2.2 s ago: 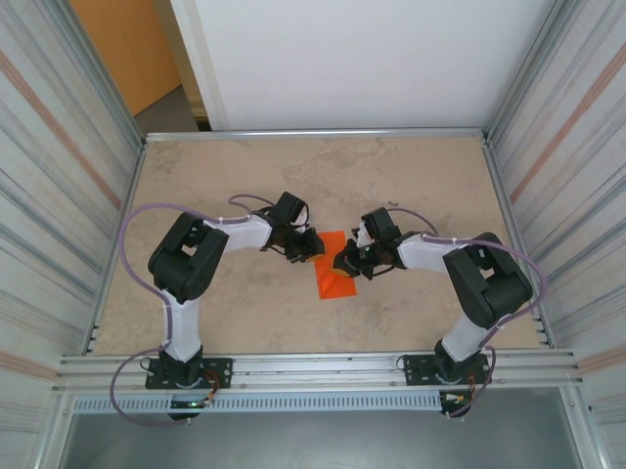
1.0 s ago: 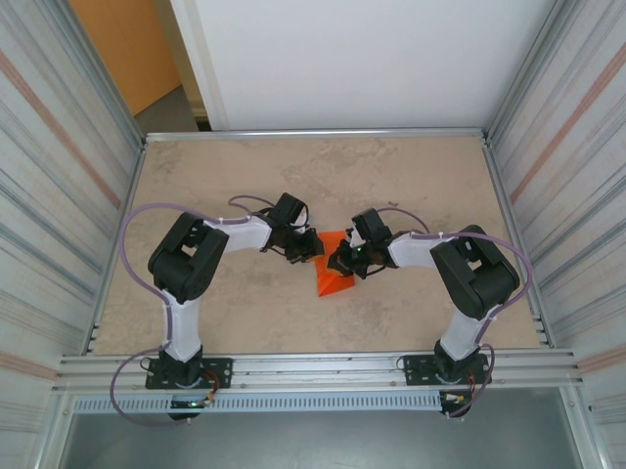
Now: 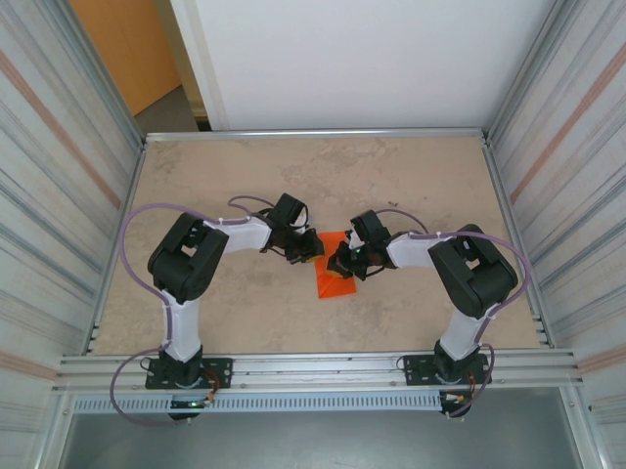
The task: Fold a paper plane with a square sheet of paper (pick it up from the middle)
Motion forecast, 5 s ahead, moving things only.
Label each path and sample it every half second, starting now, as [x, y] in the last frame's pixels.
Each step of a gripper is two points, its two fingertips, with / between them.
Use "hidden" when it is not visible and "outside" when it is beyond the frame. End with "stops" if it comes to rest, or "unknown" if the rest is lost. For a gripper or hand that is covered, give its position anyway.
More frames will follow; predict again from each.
robot's left gripper: [322, 257]/[324, 256] [322, 257]/[324, 256] [322, 257]/[324, 256] [319, 257]/[322, 255] [302, 247]/[308, 244] [309, 261]/[311, 260] [318, 268]/[318, 267] [319, 269]/[320, 269] [319, 269]/[320, 269] [320, 269]/[320, 269] [329, 283]/[331, 283]

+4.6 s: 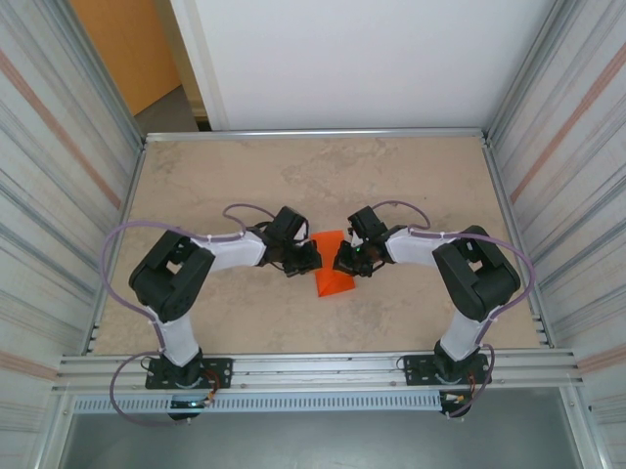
robot's left gripper: [321, 268]/[322, 268] [329, 287]/[331, 286] [328, 290]/[330, 289] [327, 289]/[329, 288] [324, 290]/[326, 289] [324, 290]/[326, 290] [324, 288]/[326, 287] stops

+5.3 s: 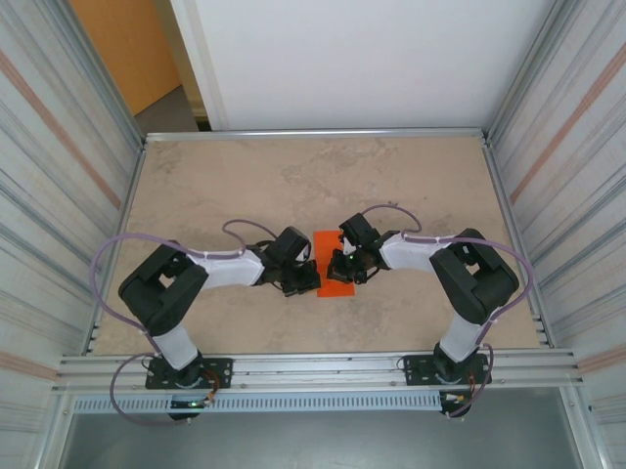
robot's left gripper: [319, 287]/[320, 287] [319, 284]/[321, 283] [318, 288]/[319, 288] [318, 288]/[318, 288] [319, 288]/[320, 287] [319, 288]/[320, 288] [321, 284]/[322, 284] [335, 278]/[336, 278] [330, 283]/[331, 282] [318, 294]/[319, 294] [323, 271]/[325, 271]
robot's right gripper: [329, 278]/[330, 278] [328, 276]/[329, 276] [328, 275]/[329, 276] [339, 267]/[339, 267] [360, 253]/[360, 253] [338, 268]/[338, 268] [343, 264]/[344, 264] [344, 264]/[344, 264] [343, 264]/[344, 264] [343, 264]/[343, 264] [337, 254]/[345, 258]

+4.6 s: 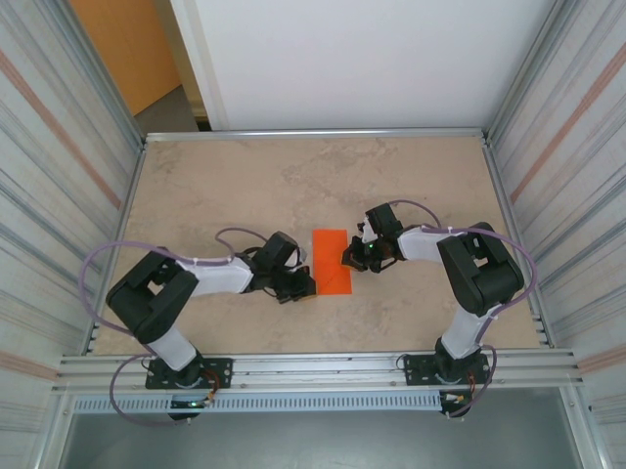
orange folded paper: [332, 262] [332, 263] [332, 263] [332, 263] [332, 261] [332, 261] [331, 261] [330, 261] [329, 261] [329, 259] [327, 246]
robot's left gripper: [316, 295]/[317, 294] [321, 272]/[323, 271] [318, 271]/[319, 270] [318, 271]/[319, 270] [318, 271]/[320, 270] [318, 272]/[320, 271] [318, 271]/[320, 270] [318, 271]/[320, 270] [318, 271]/[320, 270] [318, 271]/[320, 270] [297, 261]/[306, 252]
robot's right gripper: [343, 264]/[343, 264] [337, 249]/[346, 254] [341, 260]/[349, 267] [339, 266]/[345, 270] [338, 265]/[342, 268] [336, 264]/[341, 268] [337, 263]/[342, 267] [339, 263]/[343, 267] [332, 261]/[336, 265] [327, 268]/[330, 270] [327, 249]/[327, 250]

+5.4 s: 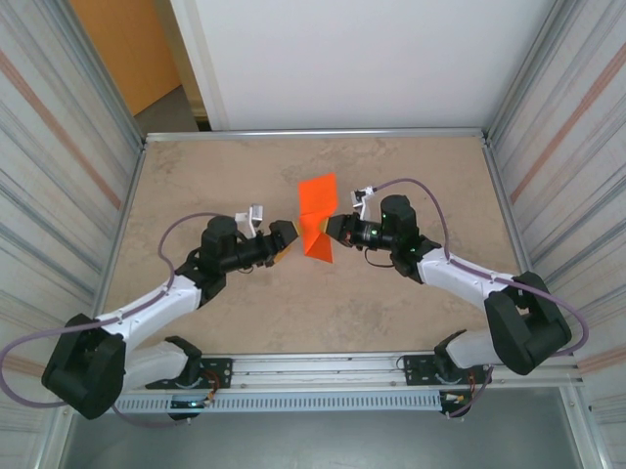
orange folded paper: [317, 216] [311, 216] [305, 216] [297, 217] [282, 221] [289, 231] [308, 244] [309, 248] [309, 251] [310, 254] [311, 260]
robot's left gripper: [292, 245]/[303, 233] [298, 237]/[303, 230] [300, 233]/[301, 231] [301, 235]/[301, 234] [276, 232]/[276, 232] [291, 242]/[292, 242] [324, 256]/[336, 259] [264, 242]/[285, 234] [248, 249]/[272, 237] [254, 258]/[276, 245] [272, 278]/[289, 268]
robot's right gripper: [319, 226]/[319, 226] [312, 224]/[313, 224] [312, 226]/[313, 227] [335, 227]/[343, 234] [368, 225]/[384, 234] [401, 204]/[419, 216] [404, 208]/[421, 221] [332, 246]/[349, 252] [294, 253]/[307, 256] [299, 267]/[313, 268] [307, 257]/[320, 261]

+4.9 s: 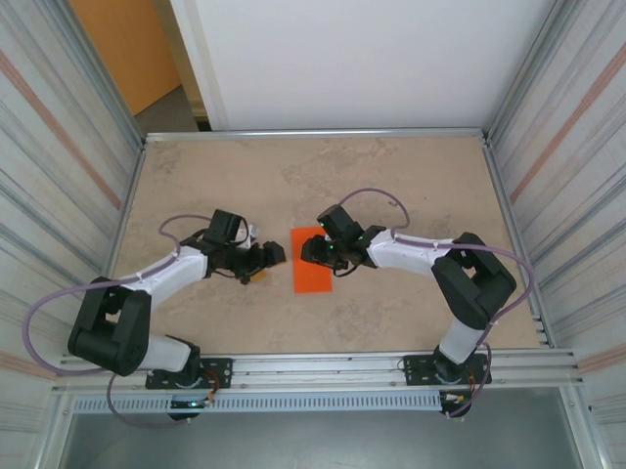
robot's left gripper: [267, 273]/[286, 261] [286, 284]/[296, 278] [288, 285]/[297, 280] [287, 286]/[297, 280] [290, 281]/[301, 275] [290, 267]/[299, 261] [292, 266]/[295, 263] stops
robot's right gripper: [305, 256]/[319, 259] [312, 263]/[324, 268] [310, 261]/[320, 267] [308, 260]/[318, 266] [307, 260]/[318, 266] [308, 260]/[318, 266] [306, 259]/[316, 266] [304, 251]/[328, 253] [292, 284]/[312, 266] [297, 281]/[308, 268] [297, 275]/[303, 267]

